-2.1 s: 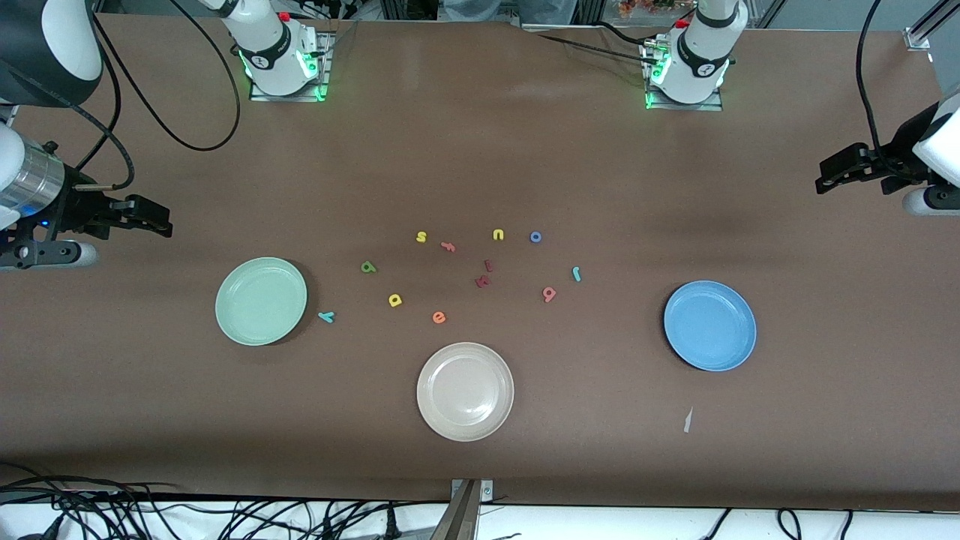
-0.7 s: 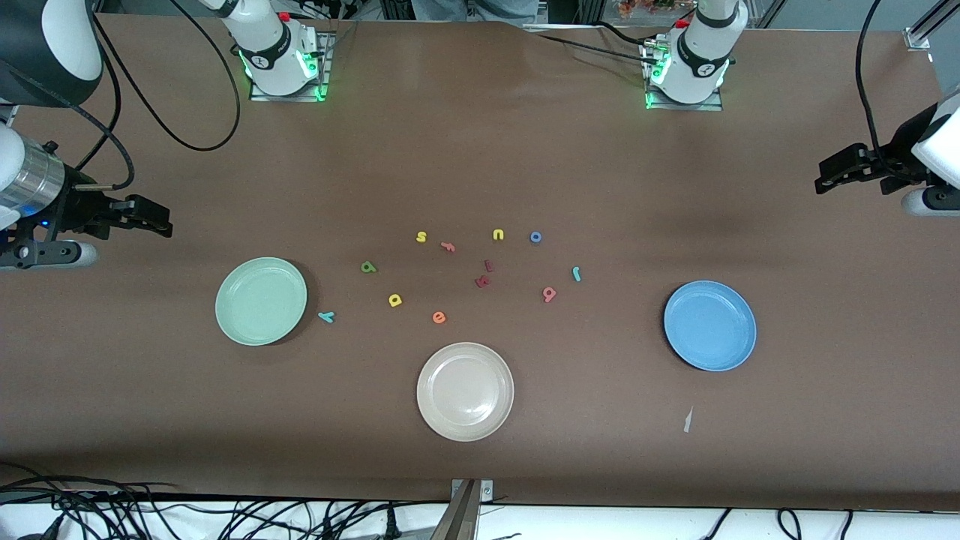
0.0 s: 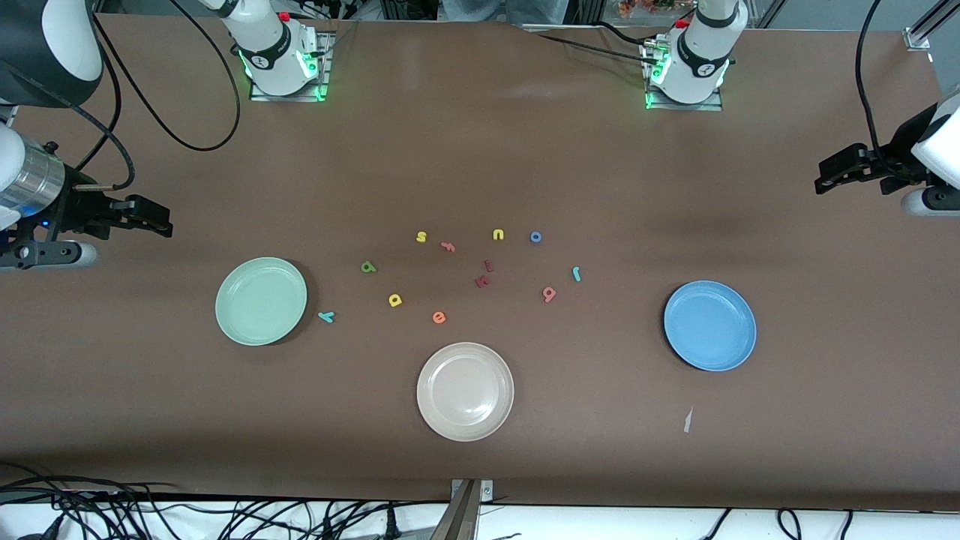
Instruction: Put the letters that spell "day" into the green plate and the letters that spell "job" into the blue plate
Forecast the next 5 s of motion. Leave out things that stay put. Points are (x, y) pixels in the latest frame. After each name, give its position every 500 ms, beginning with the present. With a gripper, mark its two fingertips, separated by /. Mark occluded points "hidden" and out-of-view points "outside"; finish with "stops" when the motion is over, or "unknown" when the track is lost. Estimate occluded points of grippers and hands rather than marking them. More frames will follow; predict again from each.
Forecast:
robot's left gripper: (819, 187)/(880, 188) (819, 187)/(880, 188) (819, 187)/(880, 188) (819, 187)/(880, 188) (819, 187)/(880, 188) (819, 187)/(880, 188) (807, 192)/(867, 194) (693, 245)/(745, 240) (604, 264)/(646, 255) (562, 265)/(599, 257) (557, 270)/(591, 262)
robot's right gripper: (111, 234)/(168, 232) (113, 235)/(170, 232) (106, 234)/(164, 229) (105, 233)/(164, 228) (106, 233)/(165, 228) (107, 234)/(166, 228) (107, 234)/(165, 229) (115, 234)/(173, 227) (139, 235)/(196, 226) (197, 270)/(248, 257) (240, 293)/(289, 283)

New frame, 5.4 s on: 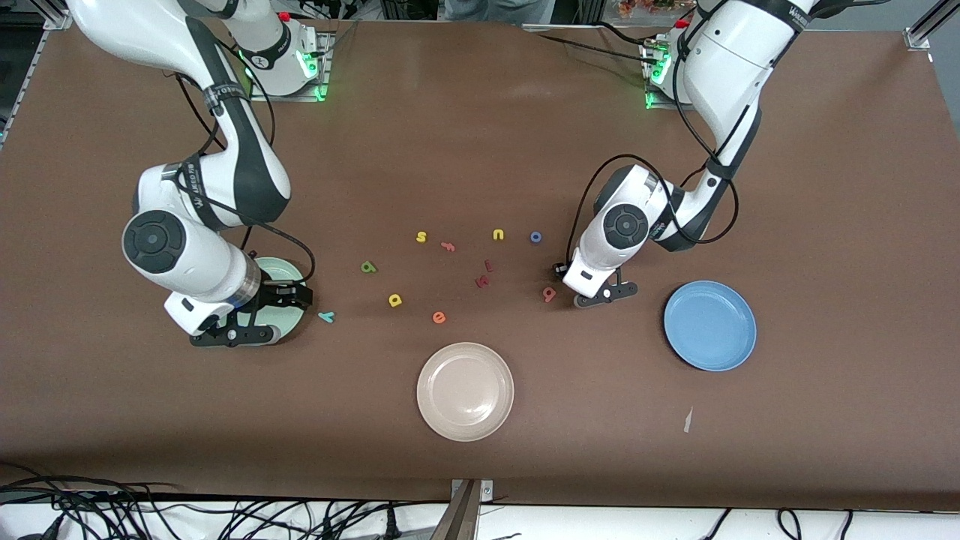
teal letter y: (326, 316) hidden hidden hidden (326, 316) (326, 316) (329, 318) (333, 319) (318, 315) (302, 310) (283, 301)
robot's left gripper: (562, 276)/(589, 270) (572, 275)/(579, 273) (596, 278)/(601, 277) (684, 300)/(690, 300) (678, 308)/(689, 308) (634, 294)/(672, 290) (541, 232)/(580, 228) (525, 222)/(562, 218) (520, 237)/(554, 232) (524, 237)/(549, 234) (528, 237)/(541, 235)
robot's right gripper: (257, 309)/(304, 307) (287, 326)/(328, 330) (303, 325)/(340, 333) (314, 318)/(350, 326) (315, 314)/(350, 322) (319, 313)/(349, 319) (323, 315)/(345, 319) (328, 316)/(341, 319) (328, 317)/(341, 319) (310, 309)/(324, 310) (259, 291)/(277, 292)

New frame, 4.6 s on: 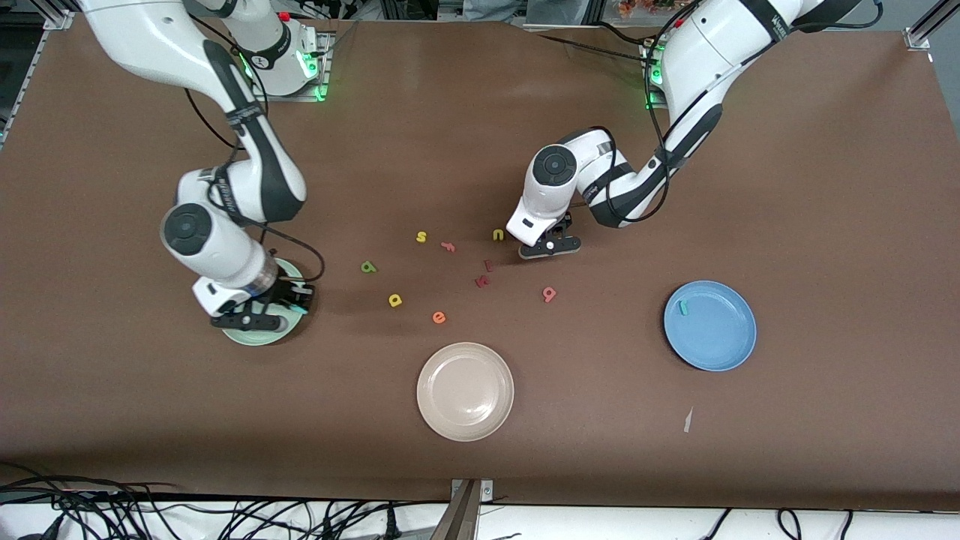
teal letter y: (297, 309) (279, 299) stops
green letter d: (367, 267) (367, 267) (367, 267) (367, 267) (367, 267) (367, 267) (367, 267) (367, 267) (366, 268) (336, 271) (307, 273)
robot's left gripper: (525, 237)/(545, 234) (529, 237)/(540, 236) (560, 259)/(571, 257) (650, 294)/(663, 293) (684, 304)/(710, 305) (612, 297)/(654, 305) (540, 275)/(577, 292) (538, 279)/(573, 296) (534, 280)/(566, 295) (538, 283)/(554, 291) (542, 286)/(552, 290)
robot's right gripper: (290, 305)/(305, 306) (259, 289)/(283, 290) (280, 284)/(306, 288) (335, 268)/(359, 276) (357, 258)/(379, 266) (359, 257)/(380, 265) (359, 260)/(380, 268) (361, 264)/(379, 271) (363, 266)/(378, 271) (338, 271)/(353, 275) (260, 270)/(278, 271)

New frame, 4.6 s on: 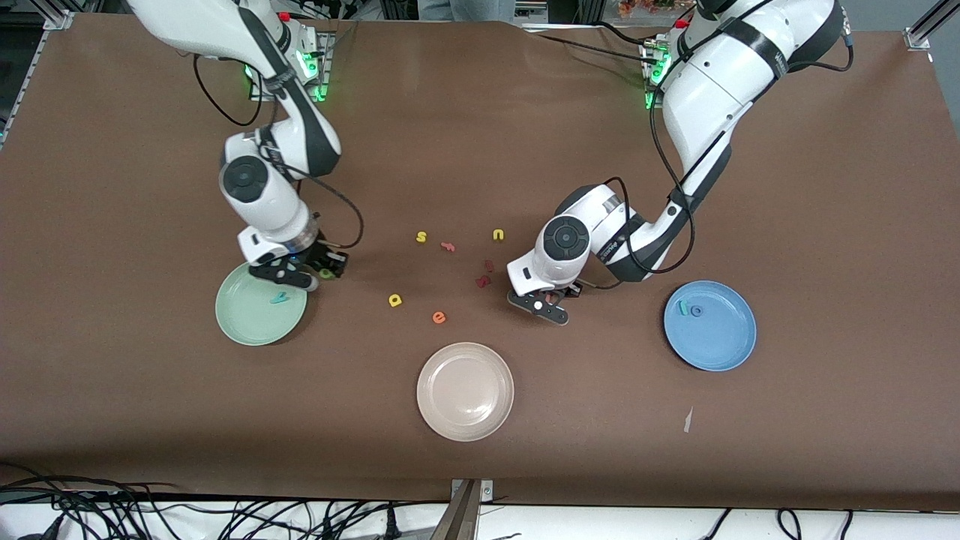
green letter d: (326, 272) (299, 273) (273, 275) (262, 276) (262, 276) (262, 276) (262, 276) (262, 276) (262, 276) (262, 276) hidden
robot's left gripper: (541, 286)/(552, 290) (543, 287)/(553, 292) (604, 307)/(614, 311) (685, 309)/(696, 315) (704, 306)/(741, 320) (768, 298)/(815, 308) (816, 281)/(862, 278) (830, 228)/(888, 231) (821, 202)/(880, 206) stops
robot's right gripper: (321, 270)/(337, 274) (246, 271)/(265, 273) (239, 272)/(271, 274) (296, 289)/(328, 293) (355, 293)/(387, 290) (370, 298)/(401, 288) (377, 305)/(405, 294) (388, 304)/(409, 295) (392, 305)/(402, 301) (325, 316)/(336, 311) (237, 297)/(253, 290)

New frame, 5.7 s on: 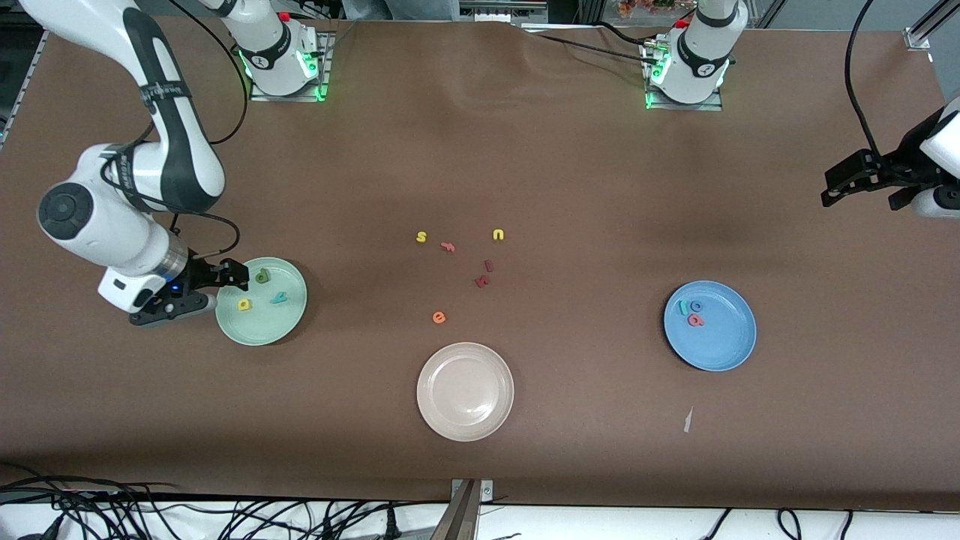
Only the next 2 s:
robot's right gripper: (200, 298)/(244, 287) (164, 252)/(213, 253) (114, 210)/(169, 213) stops

